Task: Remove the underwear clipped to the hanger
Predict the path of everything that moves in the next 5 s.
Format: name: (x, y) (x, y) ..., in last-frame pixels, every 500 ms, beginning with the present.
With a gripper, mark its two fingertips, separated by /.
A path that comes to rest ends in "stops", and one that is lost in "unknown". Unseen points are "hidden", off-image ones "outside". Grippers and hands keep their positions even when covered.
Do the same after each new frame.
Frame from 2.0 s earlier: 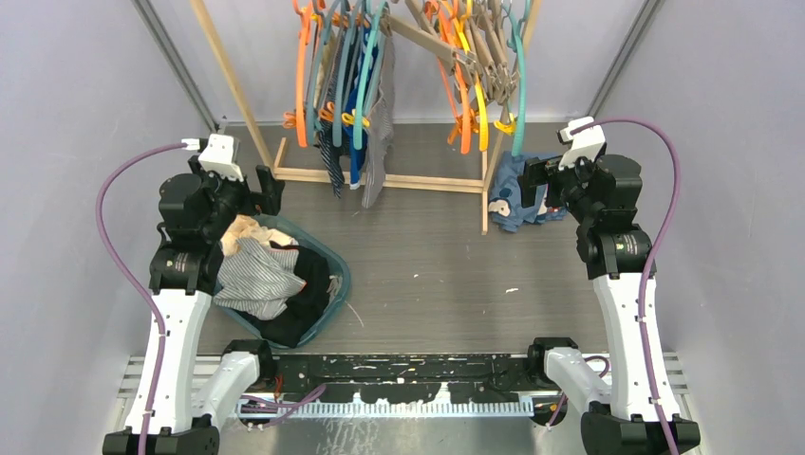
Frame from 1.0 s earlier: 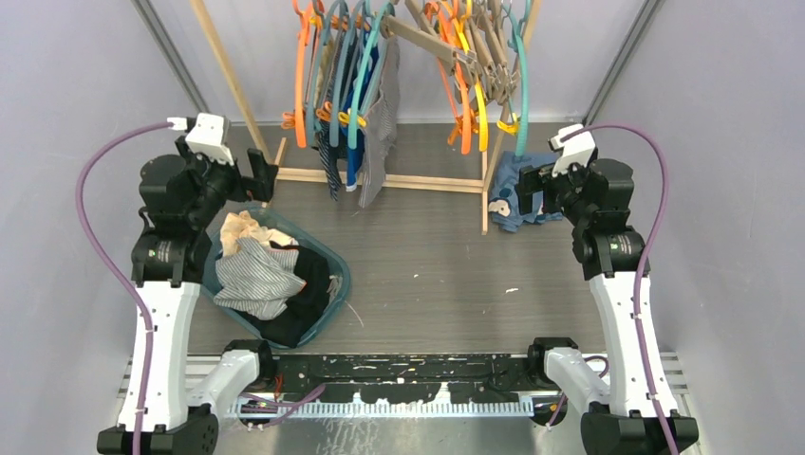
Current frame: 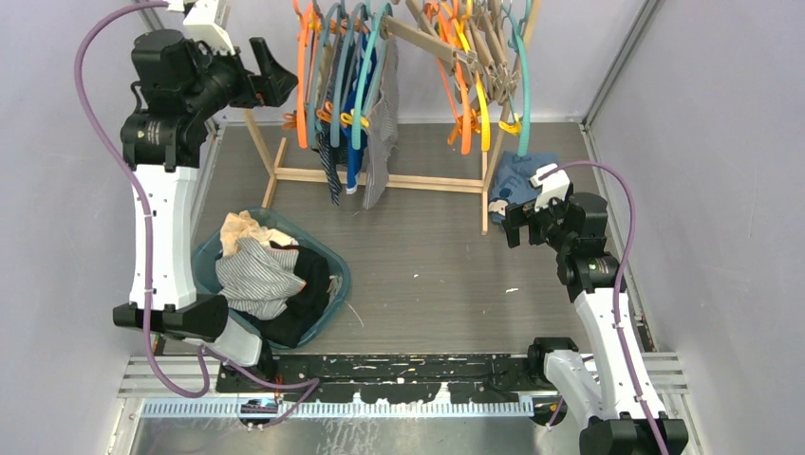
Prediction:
orange plastic hanger: (303, 69) (303, 68) (298, 68) (296, 67) (283, 66) (264, 67) (257, 74) (253, 83) (222, 115) (223, 169) (284, 218)
beige underwear: (323, 88) (323, 88) (317, 90) (313, 90) (299, 94) (280, 101) (265, 112) (256, 124) (230, 155) (229, 208) (292, 249)
yellow clothespin: (316, 20) (316, 18) (313, 18) (310, 17) (294, 11) (271, 8) (257, 15) (249, 24) (216, 43) (240, 96) (336, 153)
orange clothespin: (291, 121) (292, 118) (283, 118) (280, 115) (263, 111) (244, 109) hidden hidden hidden hidden hidden
robot's left gripper: (256, 75)/(297, 76) (273, 69)/(313, 71) (272, 67)/(302, 68) (288, 68)/(302, 69) (288, 66)/(292, 66) (263, 58)/(268, 59) (253, 68)/(258, 68) (260, 91)/(265, 91) (216, 119)/(221, 120) (223, 200)/(228, 202) (280, 261)/(282, 265)
robot's right gripper: (504, 221)/(541, 207) (504, 223)/(540, 208) (504, 224)/(540, 209) (503, 225)/(539, 209) (504, 225)/(539, 209) (503, 227)/(538, 211) (503, 227)/(538, 211) (502, 227)/(537, 212) (499, 229)/(533, 212) (493, 233)/(524, 214) (468, 253)/(489, 220)

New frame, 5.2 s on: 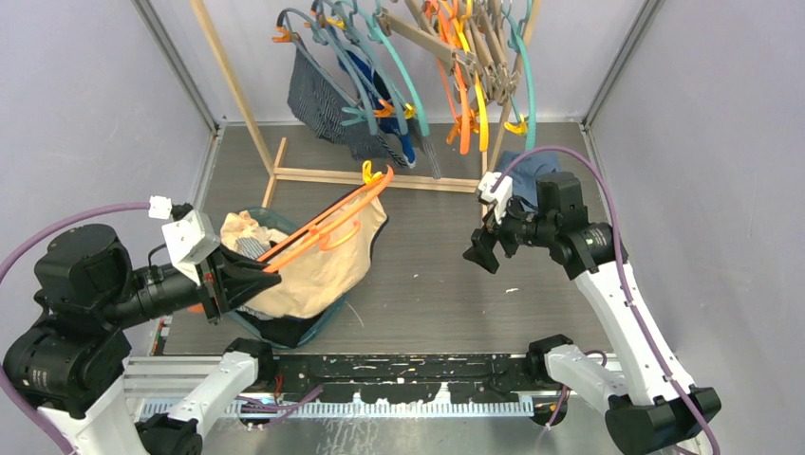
orange plastic hanger: (306, 235) (337, 239) (367, 238) (375, 246) (382, 245) (388, 255) (390, 261) (391, 266) stops
beige underwear: (314, 263) (352, 255) (373, 256) (381, 270) (387, 268) (391, 283) (392, 294) stops
yellow clothespin: (370, 173) (418, 190) (446, 205) (454, 218) (460, 224) (467, 255) (469, 268) (467, 273) (464, 275) (464, 280) (464, 282)
orange clothespin: hidden hidden (292, 268) (298, 273) (307, 268) (310, 272) (311, 276) (311, 279) (311, 283) (311, 279) (312, 273)
robot's left gripper: (281, 266)/(283, 270) (314, 254)/(315, 257) (329, 252)/(329, 255) (332, 261)/(331, 264) (343, 255)/(343, 258) (345, 261)/(344, 264) (345, 265)/(344, 268) (346, 267)/(344, 270) (344, 272)/(343, 275) (346, 268)/(345, 271) (348, 257)/(347, 261)
robot's right gripper: (464, 254)/(482, 221) (460, 257)/(474, 218) (470, 258)/(486, 220) (474, 227)/(489, 191) (468, 214)/(481, 187) (455, 238)/(462, 214) (459, 255)/(461, 229) (463, 256)/(465, 230) (466, 269)/(466, 243) (468, 277)/(466, 249) (468, 276)/(466, 250)

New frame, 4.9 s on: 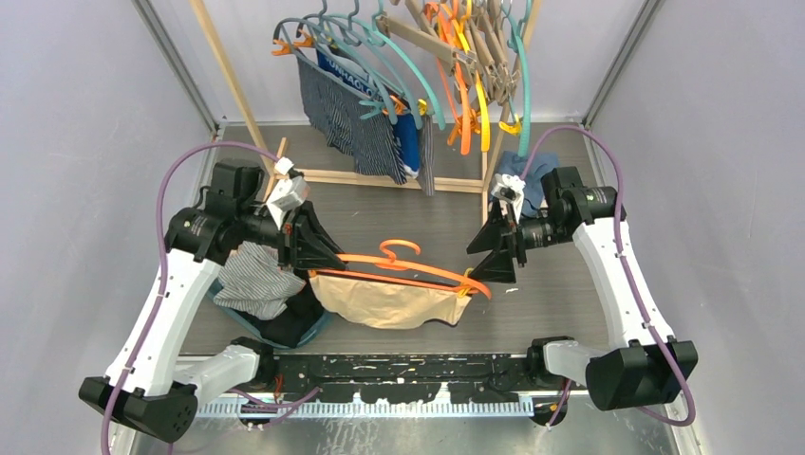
orange plastic hanger: (391, 269) (389, 265) (388, 264) (388, 259) (390, 253) (394, 244) (399, 235) (406, 229) (414, 226) (425, 224) (431, 235)
beige underwear: (390, 300) (390, 290) (389, 288) (388, 284) (388, 280) (370, 281) (348, 283) (341, 284) (347, 284) (356, 283) (356, 289)
yellow clothespin: (464, 283) (463, 274) (462, 273) (462, 267) (463, 261) (468, 253) (475, 245) (482, 242) (490, 243) (507, 244) (512, 265)
orange clothespin: (312, 273) hidden hidden hidden hidden hidden (324, 243) (330, 241) (341, 239) (348, 238) (353, 245)
robot's left gripper: (348, 259)/(347, 263) (348, 252)/(347, 256) (348, 251)/(347, 256) (348, 251)/(347, 255) (349, 247)/(348, 251) (357, 233)/(357, 237) (362, 227)/(361, 231) (368, 217)/(367, 221) (383, 219)/(383, 222) (389, 216)/(389, 219) (390, 217)/(388, 228)
robot's right gripper: (468, 278)/(466, 251) (468, 271)/(467, 249) (468, 271)/(467, 248) (463, 275)/(462, 255) (465, 262)/(465, 251) (471, 252)/(472, 248) (473, 254)/(482, 225) (478, 228)/(493, 193) (461, 242)/(469, 212) (463, 241)/(467, 224) (467, 239)/(468, 235)

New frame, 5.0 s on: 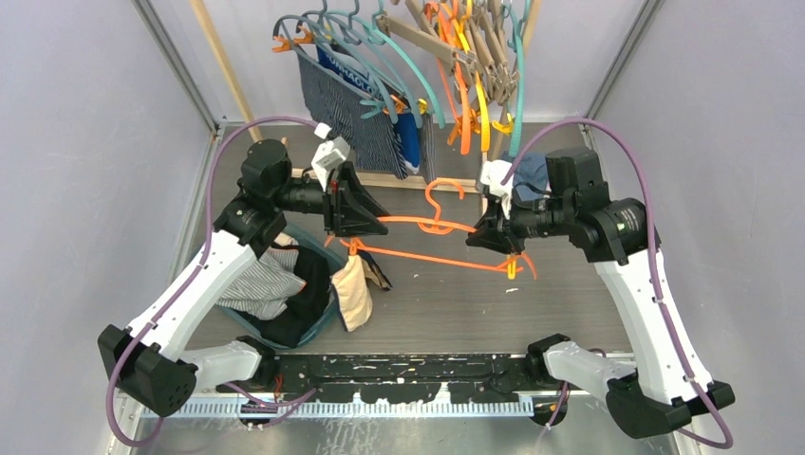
orange plastic hanger: (431, 235) (443, 243) (441, 249) (442, 249) (444, 252) (447, 253) (450, 254) (447, 250) (443, 249) (437, 256) (432, 252)
beige underwear: (356, 289) (365, 294) (365, 301) (366, 303) (368, 306) (371, 308) (374, 310) (375, 309) (373, 311) stops
yellow clothespin: (512, 265) (523, 270) (525, 269) (525, 269) (527, 273) (531, 275) (535, 276) (532, 266) (525, 261) (516, 272) (511, 272)
orange clothespin: (353, 245) (364, 252) (363, 262) (363, 264) (365, 267) (369, 272) (372, 277) (369, 272) (364, 275) (358, 285) (353, 279)
robot's left gripper: (390, 217)/(388, 228) (363, 201)/(364, 231) (369, 219)/(371, 233) (372, 235)/(375, 241) (372, 243)/(373, 247) (373, 247)/(372, 254) (371, 247)/(369, 256) (367, 239)/(369, 242) (365, 230)/(366, 239) (380, 249)/(380, 267) (381, 262)/(381, 264)
robot's right gripper: (467, 240)/(468, 235) (480, 249)/(481, 244) (479, 252)/(479, 247) (479, 252)/(479, 246) (480, 253)/(481, 247) (479, 253)/(479, 247) (478, 247)/(478, 242) (475, 242)/(475, 236) (466, 243)/(467, 237) (462, 244)/(462, 239) (460, 244)/(460, 239)

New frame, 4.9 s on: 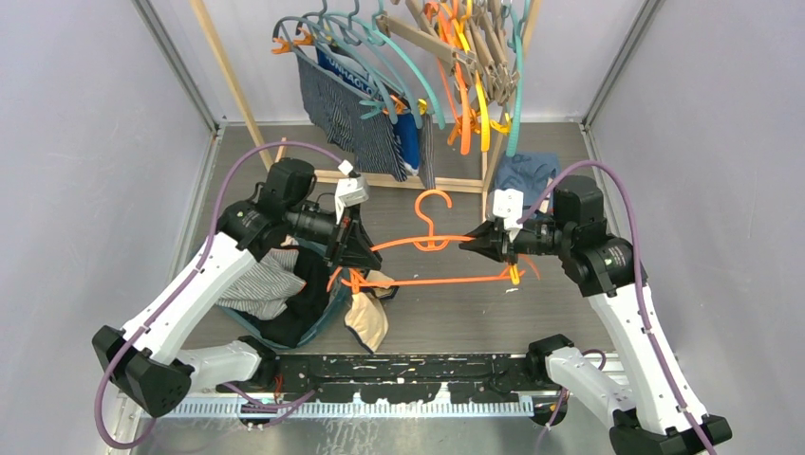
orange plastic hanger: (434, 253) (421, 249) (416, 253) (415, 253) (418, 252) (424, 256) stops
yellow clothespin: (513, 273) (497, 266) (491, 269) (489, 270) (501, 263) (509, 262) (511, 261) (511, 260) (511, 260) (512, 262) (514, 268)
orange clothespin: (355, 280) (344, 268) (340, 263) (340, 263) (354, 250) (355, 256) stops
robot's left gripper: (382, 262)/(382, 265) (371, 252)/(371, 256) (366, 251)/(365, 255) (366, 249)/(365, 254) (361, 238)/(363, 278) (356, 224)/(363, 241) (362, 243)/(368, 245) (364, 247)/(367, 248) (365, 246)/(367, 246) (366, 245)/(367, 246) (372, 243)/(373, 244)
robot's right gripper: (460, 243)/(461, 239) (458, 267)/(465, 229) (459, 269)/(463, 246) (461, 265)/(461, 260) (468, 260)/(468, 255) (474, 263)/(473, 257) (475, 263)/(475, 257) (475, 261)/(475, 256) (473, 264)/(473, 258) (473, 263)/(473, 257) (481, 262)/(482, 257)

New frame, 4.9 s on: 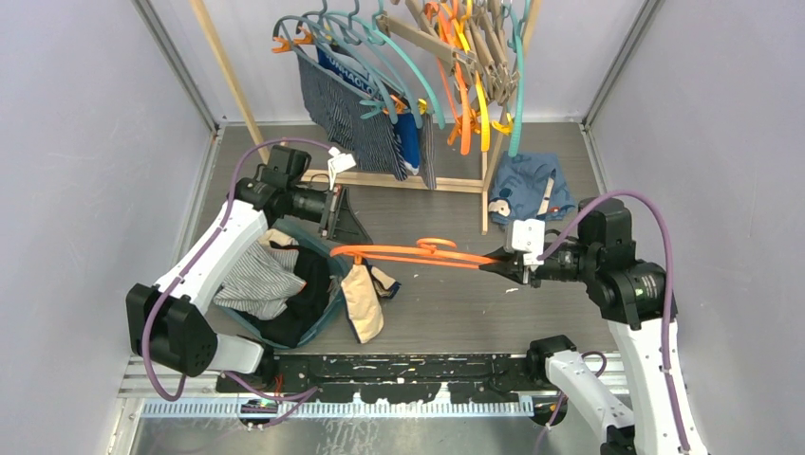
orange plastic hanger: (430, 255) (430, 254) (430, 253) (430, 253) (430, 253) (433, 252) (434, 247) (435, 240) (437, 238) stops
robot's right gripper: (480, 263)/(480, 257) (480, 259)/(480, 253) (479, 259)/(480, 254) (479, 259)/(480, 254) (478, 256)/(478, 251) (474, 246)/(475, 240) (475, 237)/(476, 232) (478, 226)/(479, 221) (480, 226)/(481, 221) (480, 220)/(481, 216) (479, 218)/(480, 213)

